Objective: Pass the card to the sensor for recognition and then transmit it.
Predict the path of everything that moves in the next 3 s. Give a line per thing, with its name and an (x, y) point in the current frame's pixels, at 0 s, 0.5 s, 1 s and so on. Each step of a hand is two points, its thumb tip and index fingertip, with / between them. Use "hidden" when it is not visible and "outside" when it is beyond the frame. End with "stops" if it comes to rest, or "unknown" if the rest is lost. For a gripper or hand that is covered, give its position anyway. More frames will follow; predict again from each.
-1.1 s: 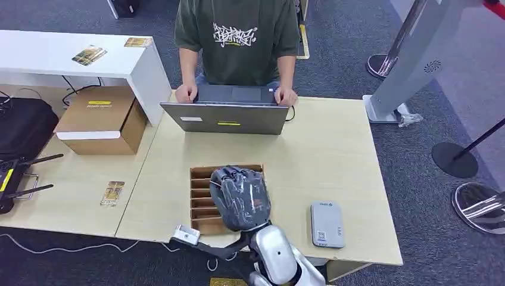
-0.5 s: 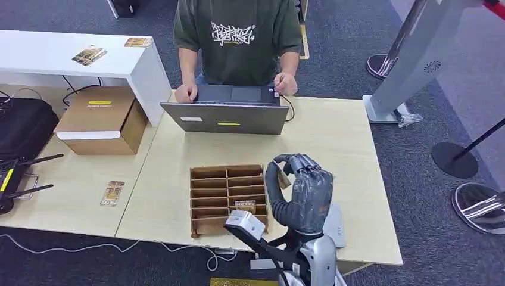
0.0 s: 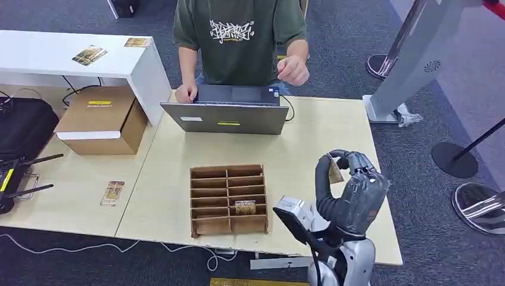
gold printed card: (335, 170) (329, 128) hidden hidden hidden hidden (166, 32)
robot hand: (326, 160)/(331, 155) (321, 117)/(327, 111) (278, 72)/(283, 66) (254, 58)/(258, 51) (255, 64)/(259, 55) (255, 74)/(257, 42) (255, 81)/(256, 25)
human hand on the right: (279, 67)/(279, 77) (303, 101)/(309, 107) (289, 75)/(295, 82) (275, 57)/(280, 65) (273, 54)/(277, 61) (233, 43)/(229, 44) (178, 33)/(171, 31)

